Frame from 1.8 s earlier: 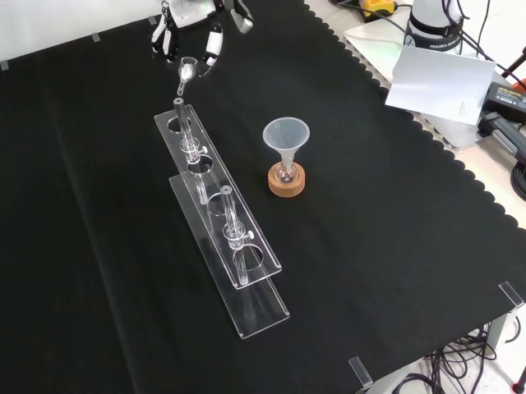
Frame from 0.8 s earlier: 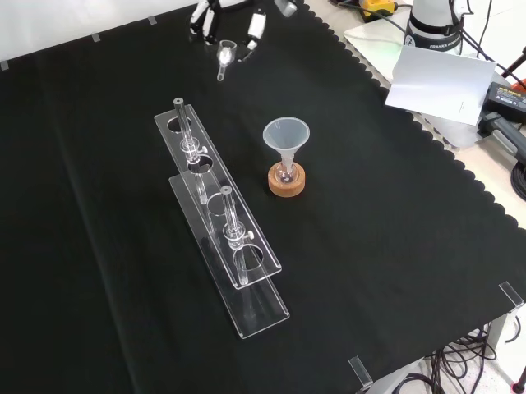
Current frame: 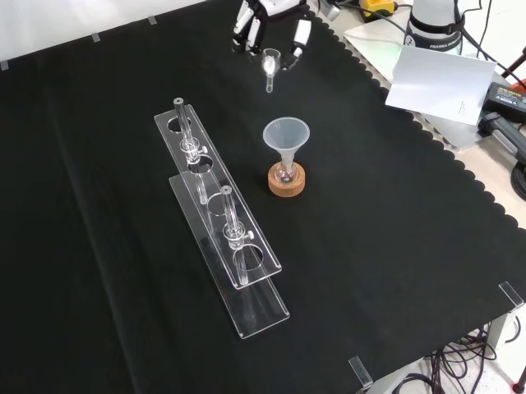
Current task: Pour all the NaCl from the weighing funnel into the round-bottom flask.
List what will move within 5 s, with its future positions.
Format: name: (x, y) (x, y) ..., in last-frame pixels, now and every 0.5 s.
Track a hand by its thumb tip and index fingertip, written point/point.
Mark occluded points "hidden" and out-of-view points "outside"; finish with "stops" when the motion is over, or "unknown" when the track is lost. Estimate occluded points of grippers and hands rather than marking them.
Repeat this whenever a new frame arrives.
glass weighing funnel: (270, 66) (282, 74) (286, 82) (286, 88) (286, 89) (286, 90) (285, 93) (284, 92) stops
five-fingered robot hand: (284, 67)/(256, 58) (295, 75)/(266, 68) (299, 82)/(270, 76) (299, 87)/(270, 84) (299, 87)/(270, 85) (298, 87)/(270, 86) (298, 89)/(269, 88) (296, 88)/(267, 88) stops

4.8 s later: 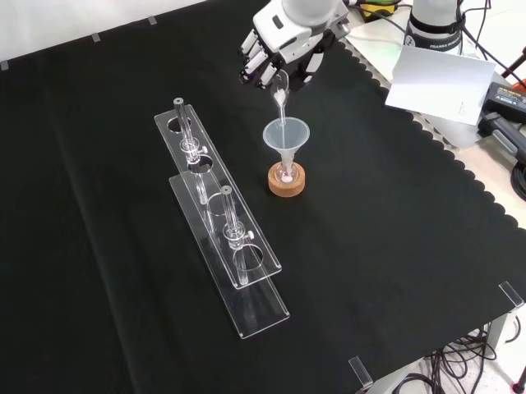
glass weighing funnel: (280, 92) (280, 90) (283, 92) (282, 93) (282, 94) (281, 94) (280, 95) (281, 95) (282, 95) (285, 96) (288, 83)
five-fingered robot hand: (293, 88)/(264, 89) (293, 86)/(264, 87) (294, 87)/(265, 89) (293, 87)/(265, 90) (293, 88)/(265, 91) (292, 87)/(264, 92) (292, 87)/(264, 93) (293, 88)/(265, 94) (293, 87)/(265, 94) (296, 88)/(268, 94) (301, 76)/(273, 81)

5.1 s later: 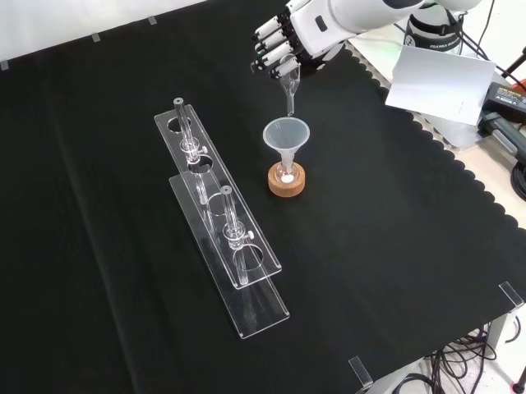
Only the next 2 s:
glass weighing funnel: (289, 80) (278, 90) (272, 86) (271, 79) (266, 72)
five-fingered robot hand: (302, 73)/(274, 77) (289, 81)/(260, 86) (284, 79)/(255, 82) (284, 74)/(254, 73) (280, 69)/(250, 66)

